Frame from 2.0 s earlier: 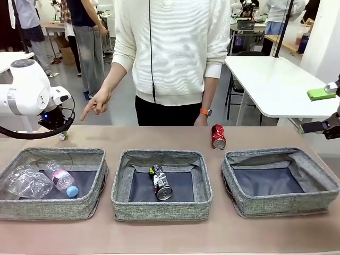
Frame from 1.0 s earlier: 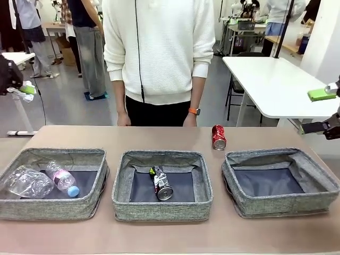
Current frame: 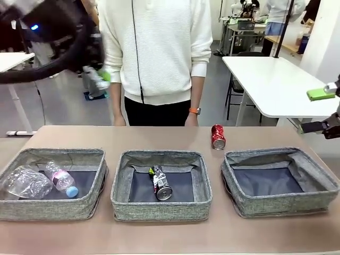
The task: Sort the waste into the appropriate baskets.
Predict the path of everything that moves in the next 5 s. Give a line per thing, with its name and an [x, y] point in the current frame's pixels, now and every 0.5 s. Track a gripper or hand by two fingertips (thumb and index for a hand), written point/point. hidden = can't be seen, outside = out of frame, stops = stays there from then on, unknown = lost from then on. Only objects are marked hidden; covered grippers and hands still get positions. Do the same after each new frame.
crumpled white paper: [97, 78] [150, 68] [157, 44] [161, 36] [161, 37] [161, 37] [161, 37] [161, 37] [174, 53] [222, 131] [259, 167]
hand on the left: [125, 131]/[121, 138] [128, 131]/[124, 138] [136, 130]/[131, 137] [140, 130]/[135, 137] stops
hand on the right: [185, 129]/[190, 136] [188, 129]/[192, 137] [195, 130]/[199, 137] [198, 131]/[202, 138] [198, 131]/[202, 138] [206, 128]/[214, 137] [220, 124]/[234, 135] [233, 119]/[254, 132] [233, 119]/[254, 132] [235, 118]/[256, 131] outside
robot's left gripper: [104, 80]/[101, 81] [156, 72]/[151, 71] [161, 50]/[156, 50] [166, 47]/[161, 46] [165, 46]/[160, 46] [165, 46]/[161, 46] [165, 46]/[161, 46] [165, 46]/[161, 46] [167, 48]/[162, 47] [230, 136]/[225, 136] [265, 166]/[261, 165]
robot's right gripper: [301, 128]/[308, 96] [301, 128]/[308, 96] [301, 128]/[308, 96] [301, 128]/[308, 96] [301, 128]/[308, 96] [301, 128]/[308, 96] [301, 128]/[308, 96] [301, 128]/[308, 96] [302, 129]/[308, 97] outside outside

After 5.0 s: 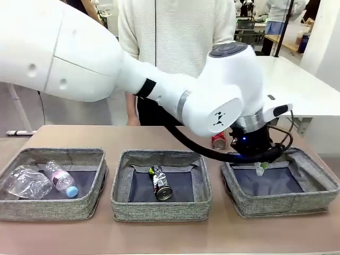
crumpled white paper: [259, 167] [260, 161] [252, 167] [241, 179] stops
hand on the left: [139, 129]/[134, 136] [139, 129]/[134, 136] [139, 129]/[134, 136] [138, 129]/[133, 136] [132, 131]/[128, 138] [127, 132]/[123, 139] [125, 132]/[121, 139] [126, 131]/[122, 138] [132, 130]/[127, 137] [136, 130]/[131, 137] [137, 130]/[131, 137]
hand on the right: outside outside outside outside [180, 125]/[186, 131] [187, 128]/[191, 135] [188, 131]/[191, 138] [188, 130]/[192, 137] [191, 127]/[196, 134] [195, 115]/[200, 125] [197, 103]/[209, 116]
robot's left gripper: [265, 166]/[261, 165] [266, 156]/[261, 155] [270, 159]/[254, 155] [276, 154]/[246, 148] [205, 106]/[173, 105] [52, 77]/[30, 96] outside outside stops
robot's right gripper: outside outside outside outside outside [303, 137]/[309, 104] [309, 120]/[319, 82] [305, 123]/[313, 85] stops

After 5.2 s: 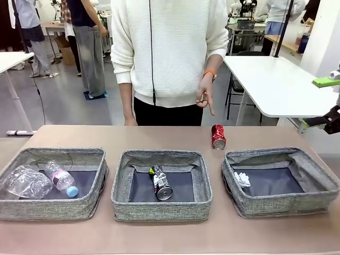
robot's right gripper: [305, 123]/[313, 85] [287, 122]/[282, 91] [230, 116]/[205, 104] [231, 117]/[206, 105] [233, 118]/[208, 106] [238, 119]/[212, 110] [243, 125]/[218, 119] [230, 134]/[210, 129] [228, 140]/[209, 134] [222, 141]/[211, 137] [221, 142]/[212, 139]

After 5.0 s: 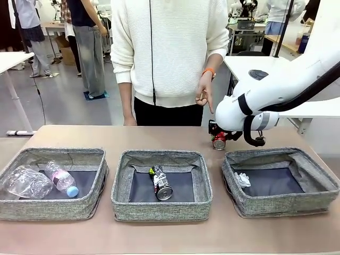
crushed red can: [219, 138] [219, 138] [220, 138] [246, 123] [269, 110] [261, 104] [227, 80] [176, 40] [153, 19] stops
hand on the left: [136, 130]/[131, 137] [136, 130]/[131, 137] [136, 130]/[131, 137] [135, 130]/[130, 137] [131, 131]/[127, 138] [127, 131]/[122, 138] [129, 132]/[124, 138] [134, 131]/[129, 138] [140, 131]/[136, 138] stops
hand on the right: [197, 100]/[212, 113] [197, 100]/[212, 113] [197, 100]/[212, 114] [190, 107]/[199, 115] [190, 125]/[194, 129] [190, 128]/[194, 135] [191, 130]/[196, 137] [195, 130]/[199, 137] [200, 132]/[203, 139] stops
robot's right gripper: [221, 142]/[212, 139] [217, 142]/[216, 141] [217, 142]/[217, 142] [231, 132]/[231, 132] [260, 118]/[260, 118] [256, 120]/[256, 120] [215, 91]/[215, 91] [161, 49]/[161, 49] [150, 41]/[150, 41] stops

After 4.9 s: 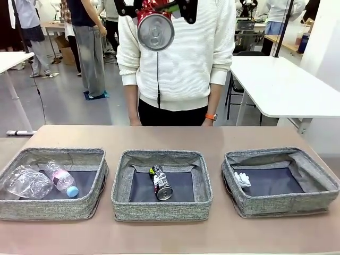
crushed red can: [155, 19] [155, 19] [155, 19] [155, 20] [155, 44] [162, 141] [168, 158] [168, 157] [157, 172] [146, 186] [142, 192]
hand on the left: [141, 132]/[137, 139] [140, 131]/[135, 138] [139, 130]/[135, 137] [138, 129]/[133, 136] [138, 129]/[133, 136] [138, 129]/[133, 136] [138, 129]/[133, 136] [137, 129]/[132, 136] [135, 130]/[130, 137] [133, 130]/[128, 137] [128, 131]/[123, 138]
hand on the right: [201, 133]/[205, 140] [191, 124]/[194, 132] [170, 114]/[171, 128] [164, 124]/[171, 141] [164, 124]/[172, 142] outside outside outside outside outside [190, 128]/[194, 135]
robot's right gripper: [151, 42]/[151, 42] [151, 42]/[151, 42] [151, 42]/[151, 42] [151, 42]/[151, 42] [145, 60]/[145, 60] [155, 142]/[155, 142] [163, 166]/[163, 166] [177, 160]/[149, 161] [177, 160]/[150, 161] [179, 159]/[148, 160] [171, 144]/[138, 133]

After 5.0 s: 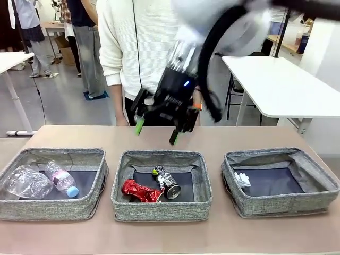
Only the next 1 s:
robot's right gripper: [171, 144]/[138, 133] [239, 104]/[223, 68] [329, 119]/[333, 78]

